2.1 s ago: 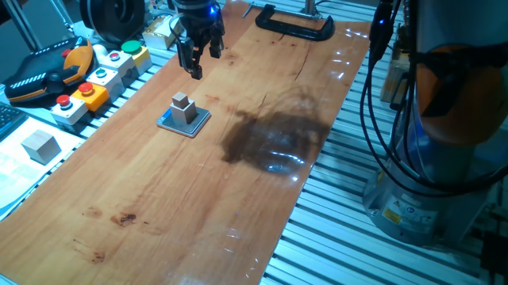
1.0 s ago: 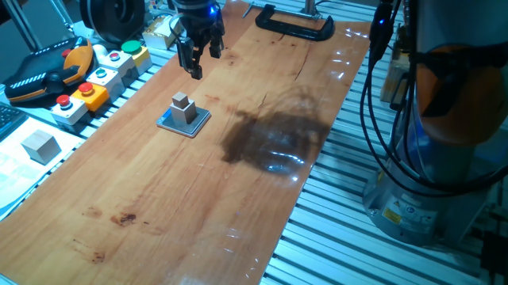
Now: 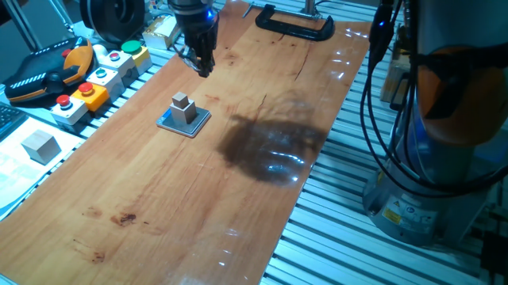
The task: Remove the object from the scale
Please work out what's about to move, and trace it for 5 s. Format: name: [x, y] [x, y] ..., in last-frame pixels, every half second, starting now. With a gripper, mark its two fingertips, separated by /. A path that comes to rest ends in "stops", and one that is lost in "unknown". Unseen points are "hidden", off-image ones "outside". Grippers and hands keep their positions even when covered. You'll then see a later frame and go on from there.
gripper: [204, 75]/[208, 70] [203, 75]/[203, 75] [199, 79]/[199, 79] [191, 85]/[191, 85] [190, 86]/[190, 86] [188, 90]/[188, 90] [187, 91]/[187, 91] stops

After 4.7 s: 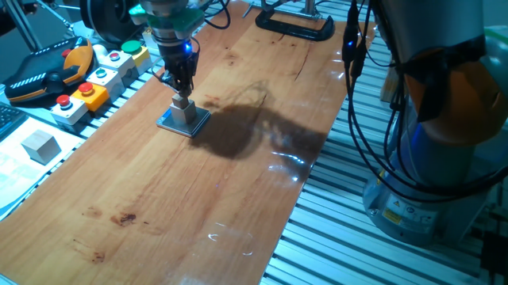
gripper: [185, 94]/[185, 94] [185, 93]/[185, 93] [185, 93]/[185, 93] [183, 95]/[183, 94] [177, 98]/[185, 90] [169, 101]/[186, 84] [167, 103]/[187, 86] [169, 106]/[188, 89] stops

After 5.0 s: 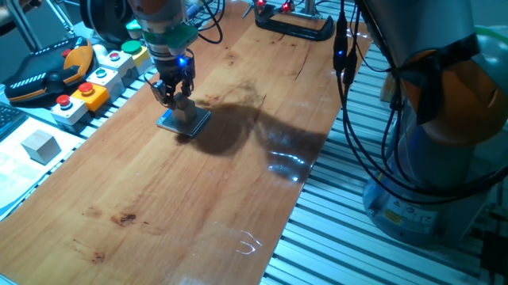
small wooden cube: [180, 101] [180, 100] [176, 100] [173, 107] [170, 120] [168, 132] [168, 139] [168, 142] stops
gripper: [172, 107]/[186, 94] [175, 104]/[184, 96] [174, 102]/[181, 95] [167, 109]/[175, 102] [164, 124]/[173, 117] [163, 136]/[171, 129] [163, 142]/[172, 135] [163, 144]/[172, 137] [163, 146]/[172, 139] [161, 147]/[174, 138] [159, 142]/[175, 131]

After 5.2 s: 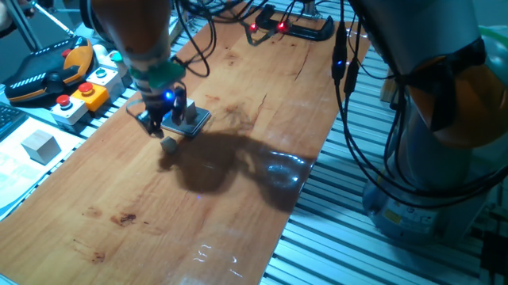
large wooden cube: [183, 112] [183, 112] [183, 112] [183, 112] [183, 112] [184, 111] [184, 111] [187, 103] [189, 94] [200, 88] [207, 90]
gripper: [160, 135]/[175, 124] [164, 116]/[179, 104] [170, 108]/[187, 93] [173, 107]/[189, 92] [172, 109]/[190, 91] [174, 113]/[191, 96] [175, 116]/[191, 101] [178, 114]/[188, 103] [184, 98]/[194, 87] [197, 92]/[206, 82] [202, 94]/[211, 84]

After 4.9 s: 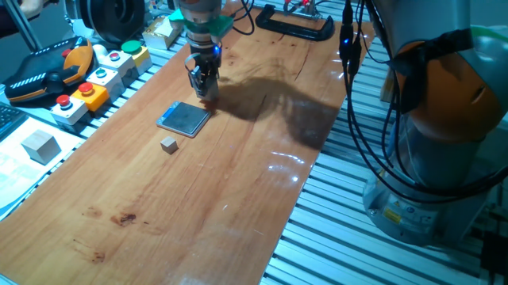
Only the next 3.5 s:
gripper: [202, 93]/[211, 83] [202, 95]/[210, 85] [200, 96]/[211, 85] [199, 95]/[211, 81] [194, 88]/[205, 77] [187, 82]/[192, 78] [186, 78]/[186, 78] [190, 76]/[190, 76]

